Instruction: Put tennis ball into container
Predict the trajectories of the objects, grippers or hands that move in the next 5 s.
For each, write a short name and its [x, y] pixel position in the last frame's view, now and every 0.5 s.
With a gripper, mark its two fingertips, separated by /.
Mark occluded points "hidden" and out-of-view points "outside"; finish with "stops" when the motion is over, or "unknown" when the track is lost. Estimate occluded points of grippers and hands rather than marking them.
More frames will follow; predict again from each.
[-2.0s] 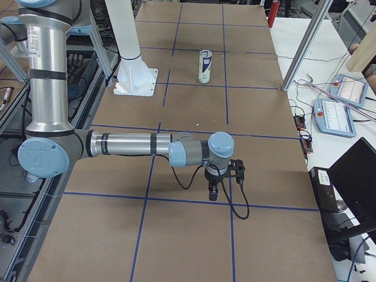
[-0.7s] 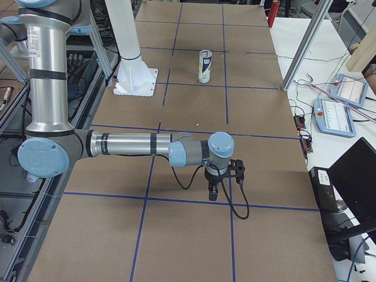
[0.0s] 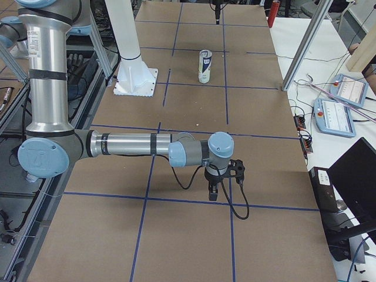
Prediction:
left gripper: [218, 24]/[217, 21] [213, 35]/[213, 32] [209, 47]/[208, 43] [206, 56]/[205, 52] [207, 57]/[206, 53] [208, 59]/[207, 55] [208, 60]/[206, 56] [208, 58]/[206, 55] [209, 50]/[207, 46] [211, 34]/[210, 30] [212, 30]/[209, 26]

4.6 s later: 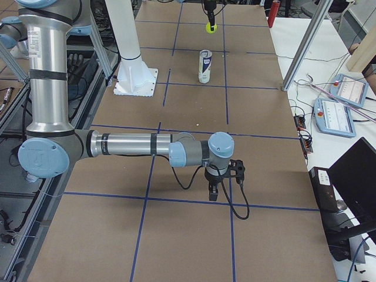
yellow tennis ball: [211, 28] [210, 28] [209, 32] [207, 38] [206, 45] [205, 49] [205, 53] [205, 56] stops
left gripper: [212, 30]/[210, 26] [212, 30]/[209, 26] [211, 34]/[208, 30] [210, 41]/[206, 36] [208, 47]/[205, 43] [208, 47]/[205, 43] [208, 44]/[205, 39] [209, 41]/[206, 36] [216, 25]/[213, 20] [224, 7]/[222, 2] outside

